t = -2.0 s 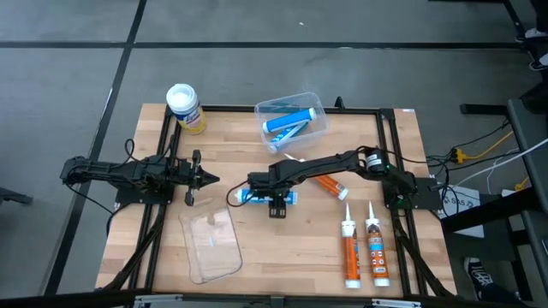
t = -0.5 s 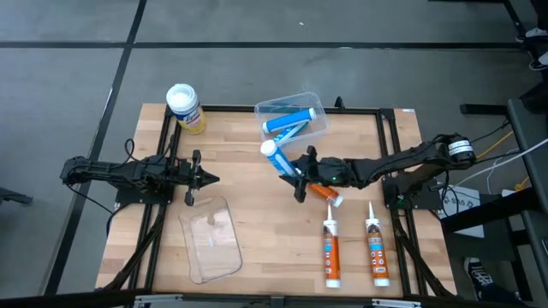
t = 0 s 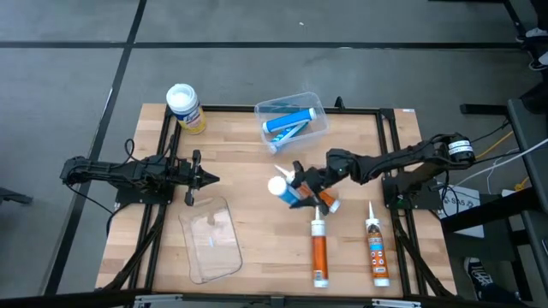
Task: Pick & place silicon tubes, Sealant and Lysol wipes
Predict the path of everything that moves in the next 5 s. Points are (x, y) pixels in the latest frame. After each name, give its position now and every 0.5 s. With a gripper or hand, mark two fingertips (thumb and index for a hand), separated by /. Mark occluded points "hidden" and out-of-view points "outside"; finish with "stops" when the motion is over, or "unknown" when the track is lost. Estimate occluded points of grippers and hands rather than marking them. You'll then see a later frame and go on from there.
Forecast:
blue silicone tube: (289, 194) (299, 204) (289, 185) (281, 160) (281, 144) (282, 126) (288, 116) (292, 115) (293, 118) (295, 122) (295, 125)
orange sealant tube: (311, 190) (305, 197) (301, 203) (297, 210) (292, 216) (287, 223) (281, 230) stops
orange sealant tube: (319, 249) (305, 249) (288, 249) (270, 249) (253, 249) (245, 248) stops
robot's right gripper: (289, 208)/(282, 196) (303, 220)/(292, 210) (286, 200)/(280, 188) (277, 168)/(279, 156) (277, 159)/(281, 148) (279, 132)/(283, 120) (299, 121)/(301, 109) (302, 122)/(303, 110) (304, 125)/(303, 113) (304, 126)/(302, 115) (306, 131)/(304, 121)

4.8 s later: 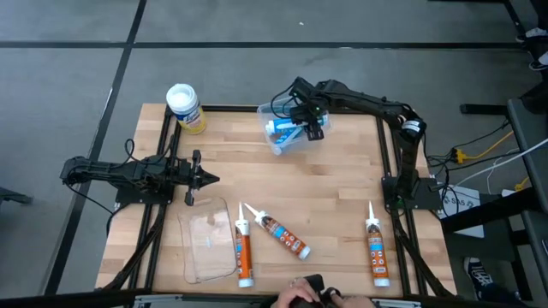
blue silicone tube: (295, 124) (295, 127) (295, 129) (295, 129) (295, 129) (295, 129) (307, 129) (326, 129) (345, 129) (354, 129) (355, 128)
blue silicone tube: (293, 123) (293, 123) (293, 123) (293, 123) (293, 123) (294, 123) (305, 123) (325, 122) (344, 121) (353, 120) (355, 120)
blue silicone tube: (293, 136) (293, 136) (293, 136) (293, 136) (293, 136) (293, 136) (304, 136) (322, 137) (340, 138) (350, 137) (352, 136)
clear plastic bin: (295, 123) (295, 123) (295, 123) (295, 123) (295, 123) (295, 123) (307, 123) (326, 124) (346, 124) (357, 121) (358, 121)
hand on the right: (333, 296)/(344, 298) (330, 283)/(342, 296) (331, 281)/(341, 297) (330, 294)/(337, 301) outside outside outside outside outside outside outside
robot's right gripper: (306, 130)/(304, 120) (306, 133)/(303, 119) (306, 134)/(303, 115) (300, 132)/(299, 112) (311, 147)/(308, 130) (307, 147)/(305, 131) (317, 144)/(317, 142) (332, 143)/(332, 142) (359, 150)/(359, 150) (372, 144)/(372, 142) (366, 142)/(368, 134)

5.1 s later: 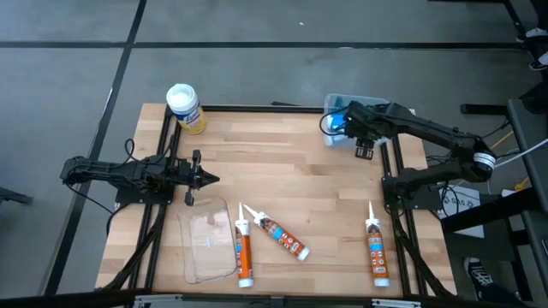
clear plastic bin: (208, 240) (208, 240) (208, 240) (208, 240) (208, 240) (208, 240) (208, 240) (208, 240) (207, 235) (207, 230) (206, 229)
robot's left gripper: (219, 179)/(219, 180) (219, 179)/(219, 180) (219, 179)/(219, 180) (219, 179)/(219, 180) (219, 183)/(218, 183) (213, 187)/(212, 188) (214, 208)/(210, 214) (207, 199)/(206, 205) (204, 202)/(203, 206) (205, 188)/(205, 193) (198, 189)/(198, 193)
robot's right gripper: (362, 141)/(364, 132) (331, 144)/(333, 132) (295, 186)/(291, 174) (287, 209)/(280, 196) (275, 200)/(272, 186) (274, 195)/(272, 181) (276, 197)/(275, 184) stops

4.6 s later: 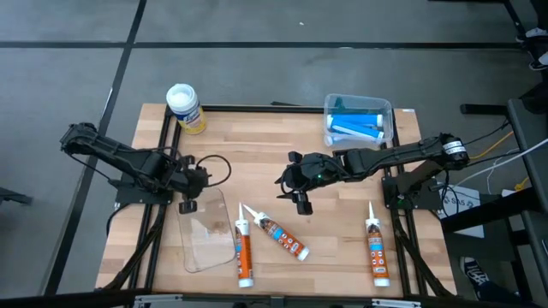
clear plastic bin: (206, 229) (206, 229) (206, 229) (216, 218) (229, 202) (244, 187) (252, 186) stops
orange sealant tube: (278, 234) (278, 234) (278, 234) (282, 231) (287, 227) (303, 214) (321, 198) (336, 186) (346, 175) (352, 170) (353, 169)
orange sealant tube: (243, 248) (243, 248) (243, 248) (253, 247) (268, 244) (290, 239) (313, 234) (331, 228) (348, 224) (358, 222) (364, 222)
robot's left gripper: (201, 186)/(201, 191) (196, 190)/(196, 195) (195, 191)/(195, 196) (202, 189)/(202, 189) (222, 170)/(222, 170) (245, 153)/(245, 154) (248, 151)/(248, 153) (237, 153)/(237, 155) (227, 171)/(227, 172) (223, 176)/(223, 176) (222, 185)/(222, 185)
robot's right gripper: (278, 197)/(276, 184) (279, 198)/(277, 184) (279, 198)/(277, 184) (279, 198)/(277, 184) (281, 198)/(279, 185) (282, 198)/(280, 185) (282, 198)/(280, 185) (282, 198)/(280, 185) (281, 197)/(279, 184) (282, 195)/(283, 183) (317, 171)/(323, 161)

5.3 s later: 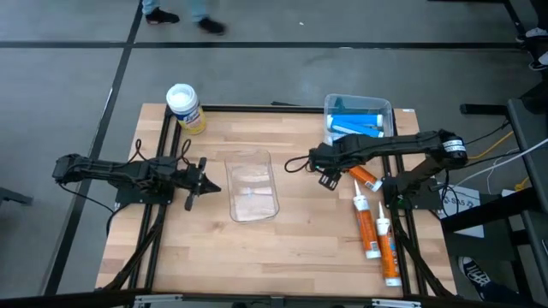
orange sealant tube: (353, 169) (353, 169) (353, 169) (353, 169) (353, 170) (352, 173) (351, 177) (346, 183) (339, 184) (320, 180) (299, 166)
orange sealant tube: (366, 222) (364, 222) (360, 222) (356, 222) (349, 223) (340, 223) (330, 223) (319, 224) (305, 224) (291, 225) (281, 226)
robot's right gripper: (332, 170)/(338, 160) (344, 166)/(350, 157) (346, 165)/(352, 155) (351, 170)/(359, 157) (354, 174)/(363, 162) (355, 175)/(364, 162) (347, 183)/(355, 171) (340, 191)/(349, 180) (338, 190)/(344, 183) (317, 187)/(323, 179) (295, 174)/(299, 166)

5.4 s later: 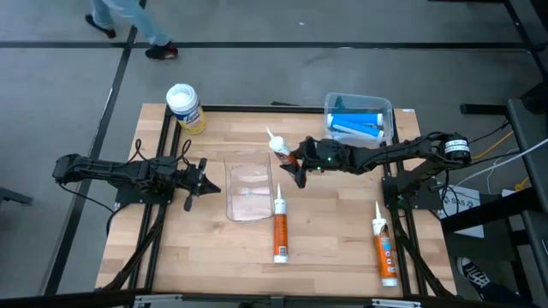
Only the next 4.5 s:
orange sealant tube: (286, 155) (289, 186) (284, 169) (278, 153) (282, 146) (264, 148) (253, 153) (254, 165) (255, 172) (258, 175)
robot's right gripper: (280, 166)/(284, 157) (288, 198)/(281, 187) (279, 184)/(276, 173) (269, 158)/(273, 150) (272, 147)/(279, 143) (257, 148)/(265, 145) (244, 155)/(254, 152) (244, 168)/(253, 165) (246, 176)/(256, 173) (251, 176)/(260, 174)

